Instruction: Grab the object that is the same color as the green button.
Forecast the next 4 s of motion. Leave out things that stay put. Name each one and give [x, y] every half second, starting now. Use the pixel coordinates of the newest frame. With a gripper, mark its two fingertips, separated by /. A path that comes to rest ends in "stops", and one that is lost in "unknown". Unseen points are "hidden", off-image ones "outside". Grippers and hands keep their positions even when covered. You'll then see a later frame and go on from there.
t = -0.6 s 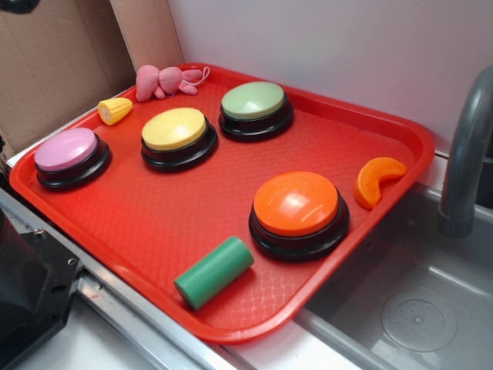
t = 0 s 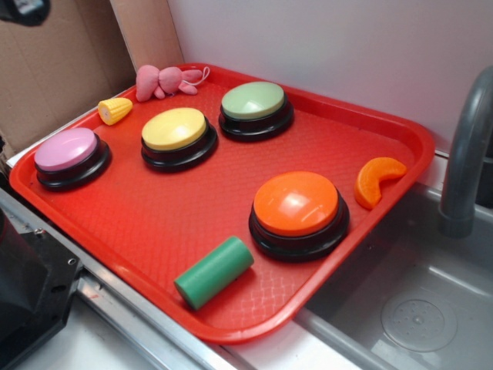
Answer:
green cylinder: [214, 273] [214, 273] [214, 273] [214, 273] [214, 273] [203, 259] [185, 236] [139, 118] [100, 49]
robot's right gripper: [2, 14]/[40, 27] [85, 68]/[140, 91] [160, 164]/[215, 190] [205, 231]/[256, 268] [197, 267]/[243, 307] [201, 281]/[238, 309] [178, 247]/[213, 270] [135, 125]/[170, 137] [97, 69]/[129, 73]

